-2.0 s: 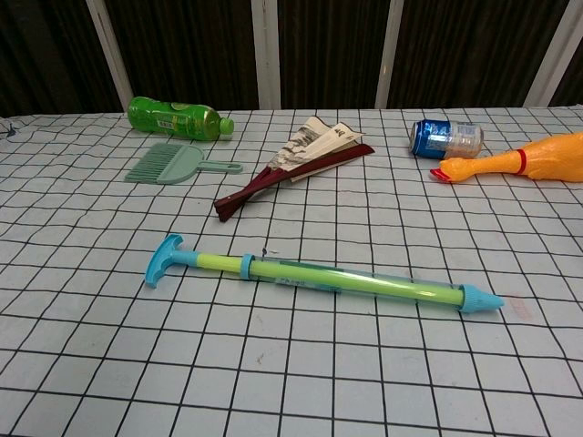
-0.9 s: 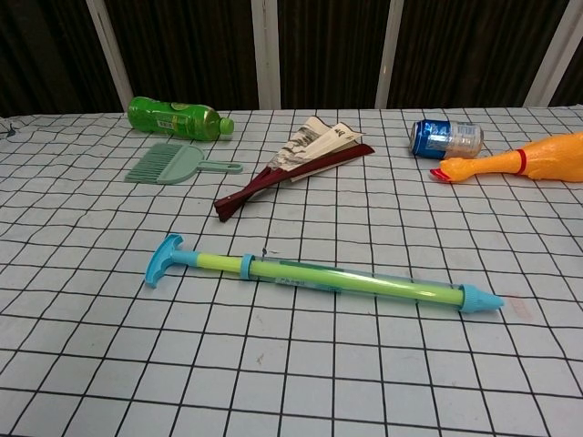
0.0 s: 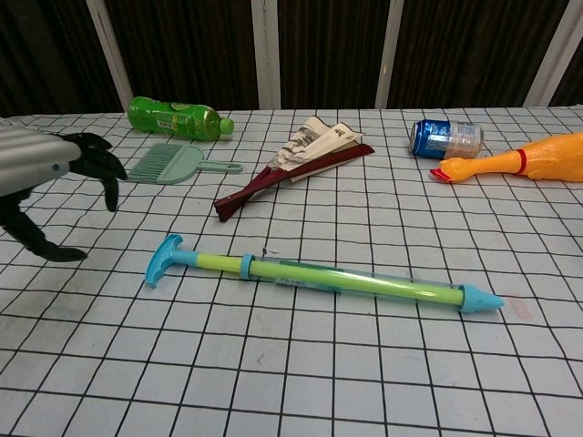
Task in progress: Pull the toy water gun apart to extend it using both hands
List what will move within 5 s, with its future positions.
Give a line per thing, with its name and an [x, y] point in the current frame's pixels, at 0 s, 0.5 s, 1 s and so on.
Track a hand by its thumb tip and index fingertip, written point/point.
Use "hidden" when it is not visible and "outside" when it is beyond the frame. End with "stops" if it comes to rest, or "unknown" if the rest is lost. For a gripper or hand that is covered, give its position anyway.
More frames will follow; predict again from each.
green and blue toy water gun: [324, 278] [324, 278] [324, 278] [324, 278] [324, 278] [329, 267] [331, 262] [330, 260] [325, 261] stops
left robot hand: [86, 256]/[112, 210] [179, 268]/[193, 234] [201, 265]/[207, 241] [200, 269]/[203, 249] [196, 271]/[196, 253] [202, 259]/[200, 242] [205, 254]/[203, 236] [204, 250]/[201, 233] [198, 253]/[196, 236] stops
right robot hand: outside outside outside outside outside outside outside [496, 294]/[471, 236] [474, 290]/[456, 237] [474, 300]/[459, 253] [465, 304]/[454, 267]

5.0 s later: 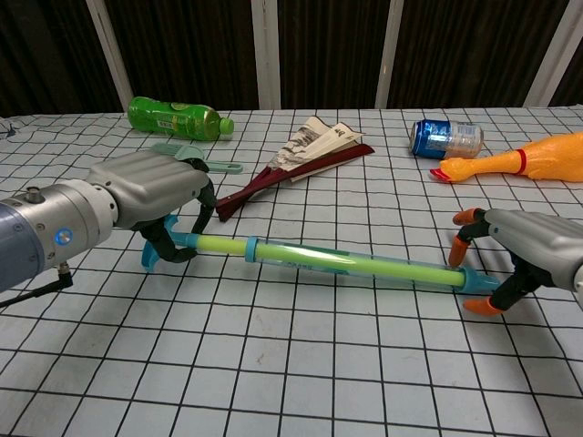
green and blue toy water gun: [322, 259] [320, 261] [322, 256] [332, 251] [342, 246] [352, 236] [355, 235] [357, 236] [361, 236] [365, 248] [373, 266]
left robot hand: [196, 252]/[193, 235] [195, 249]/[193, 233] [195, 249]/[191, 232] [178, 249]/[172, 233] [155, 255]/[151, 237] [130, 242]/[125, 226] [114, 243]/[110, 227] [111, 249]/[106, 232] [108, 251]/[103, 234] [102, 262]/[120, 223] [97, 277]/[148, 203]
right robot hand: [465, 304]/[454, 267] [457, 303]/[457, 277] [463, 290]/[463, 264] [498, 279]/[498, 252] [540, 262]/[539, 236] [576, 254]/[575, 229] outside outside outside outside outside

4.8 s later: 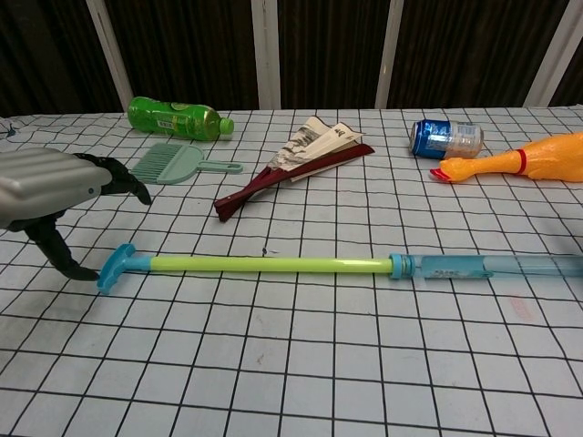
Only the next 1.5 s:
robot's left hand: [125, 235] [96, 213] outside outside

